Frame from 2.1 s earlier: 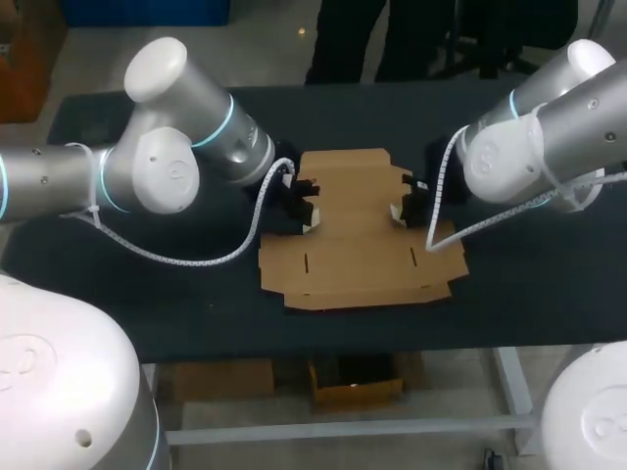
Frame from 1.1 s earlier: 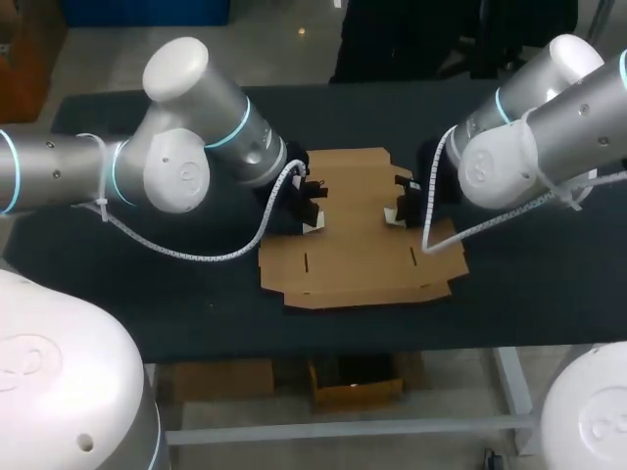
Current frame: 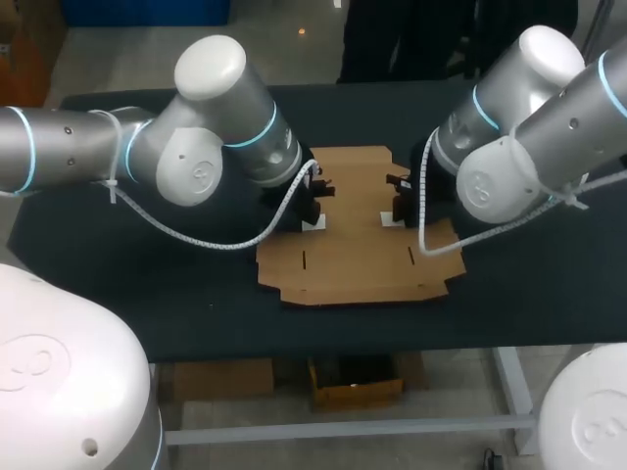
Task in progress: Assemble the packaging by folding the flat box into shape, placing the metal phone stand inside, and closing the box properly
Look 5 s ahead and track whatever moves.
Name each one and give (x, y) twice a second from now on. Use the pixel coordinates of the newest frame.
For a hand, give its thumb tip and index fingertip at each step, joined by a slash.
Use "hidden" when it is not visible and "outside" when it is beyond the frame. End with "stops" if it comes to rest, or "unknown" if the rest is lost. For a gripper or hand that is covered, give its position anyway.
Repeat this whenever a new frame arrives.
flat cardboard box: (359, 229) (359, 232) (359, 232) (359, 232) (349, 226) (326, 210) (308, 198) stops
human hand: outside outside outside outside (342, 72)/(342, 79) (294, 99)/(287, 107) (269, 111)/(258, 119) (342, 62)/(333, 71) (401, 23)/(394, 32) outside outside
robot's left gripper: (312, 216) (305, 211) (292, 209) (283, 204) (261, 209) (248, 224) (243, 232) (243, 232) (227, 237) (228, 236) (228, 232)
robot's right gripper: (401, 215) (413, 215) (429, 214) (442, 208) (461, 210) (479, 221) (485, 229) (486, 229) (505, 233) (506, 224) (499, 213)

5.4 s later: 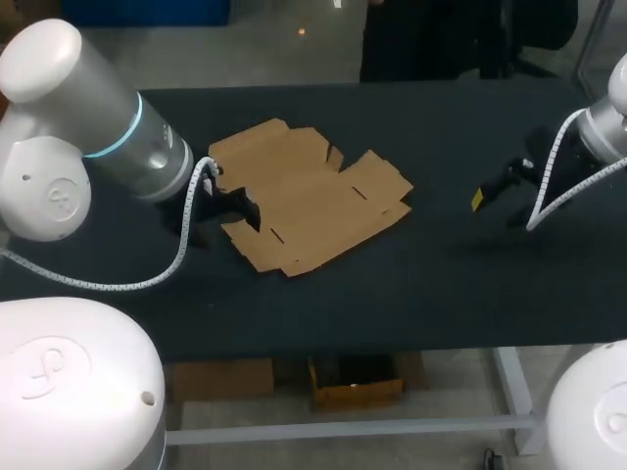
human hand: outside outside (399, 6)/(392, 11) (423, 7)/(417, 14) (424, 10)/(416, 17) outside (455, 12)/(443, 18) (434, 14)/(426, 22) (461, 17)/(453, 26) (460, 12)/(451, 21) (438, 11)/(430, 20)
robot's left gripper: (228, 232) (230, 226) (225, 225) (219, 220) (218, 212) (218, 210) (218, 209) (218, 211) stops
robot's right gripper: (499, 213) (483, 193) (465, 177) (442, 168) (430, 166) (427, 163) (405, 163) (400, 167) (395, 170) (390, 171) (395, 170)

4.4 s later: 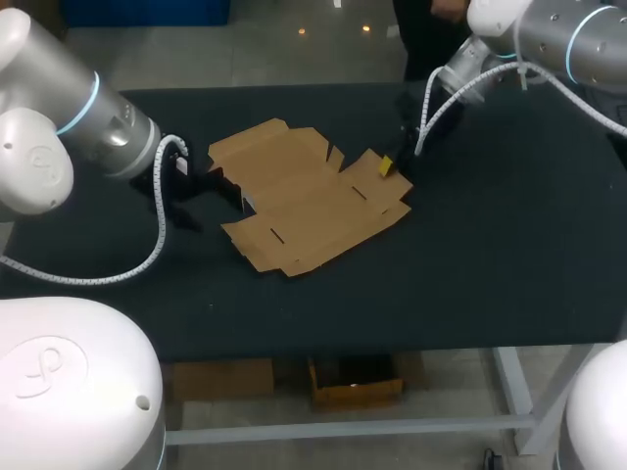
flat cardboard box: (308, 198) (314, 200) (320, 202) (326, 203) (331, 204) (331, 204) (331, 204) (332, 205) (334, 206) (338, 214) (338, 216)
human hand: (464, 13)/(456, 22) (442, 12)/(434, 20) (420, 10)/(412, 18) outside outside outside outside outside outside outside outside
robot's right gripper: (390, 171) (393, 170) (403, 177) (414, 187) (421, 196) (422, 191) (416, 181) (410, 187) (413, 192) (420, 203) (424, 211)

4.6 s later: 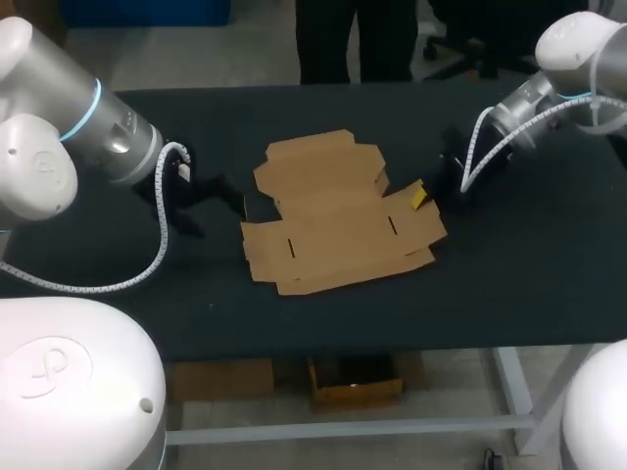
flat cardboard box: (339, 215) (338, 216) (337, 217) (338, 221) (340, 227) (343, 232) stops
robot's right gripper: (421, 205) (424, 212) (424, 217) (424, 223) (428, 229) (431, 237) (431, 240) (440, 233) (457, 212) (467, 192) (464, 188)

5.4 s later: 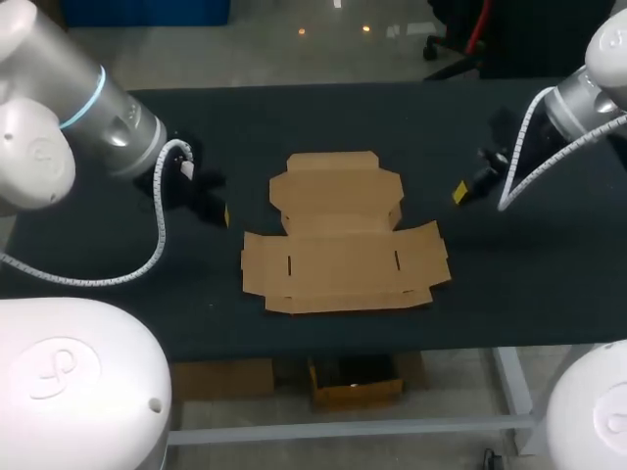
robot's left gripper: (221, 217) (217, 231) (211, 236) (205, 240) (205, 241) (206, 266) (205, 300) (215, 302) (226, 301) (228, 301) (235, 310)
robot's right gripper: (464, 198) (482, 212) (490, 217) (493, 222) (494, 222) (499, 246) (502, 280) (486, 294) (467, 299) (468, 306) (457, 305)

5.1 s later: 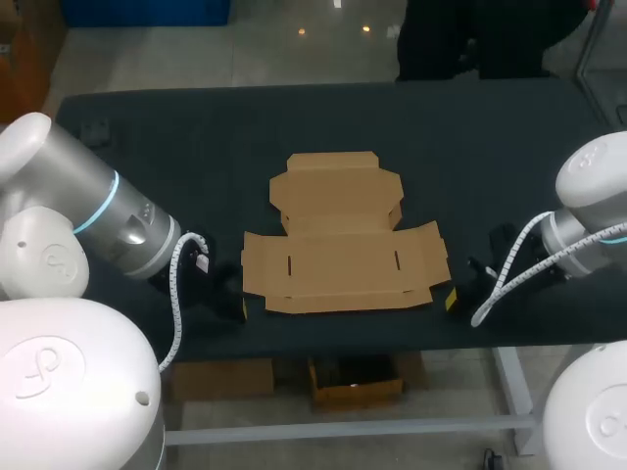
human hand: outside outside outside outside outside (354, 6)/(345, 9) (446, 30)/(437, 35) outside outside outside outside
robot's left gripper: (238, 311) (247, 312) (253, 312) (257, 312) (259, 309) (262, 308) (262, 305) (265, 304) (272, 301) (278, 301) (285, 302)
robot's right gripper: (457, 306) (450, 301) (444, 301) (442, 302) (441, 303) (437, 300) (435, 292) (428, 286) (423, 287) (418, 287) (411, 289)

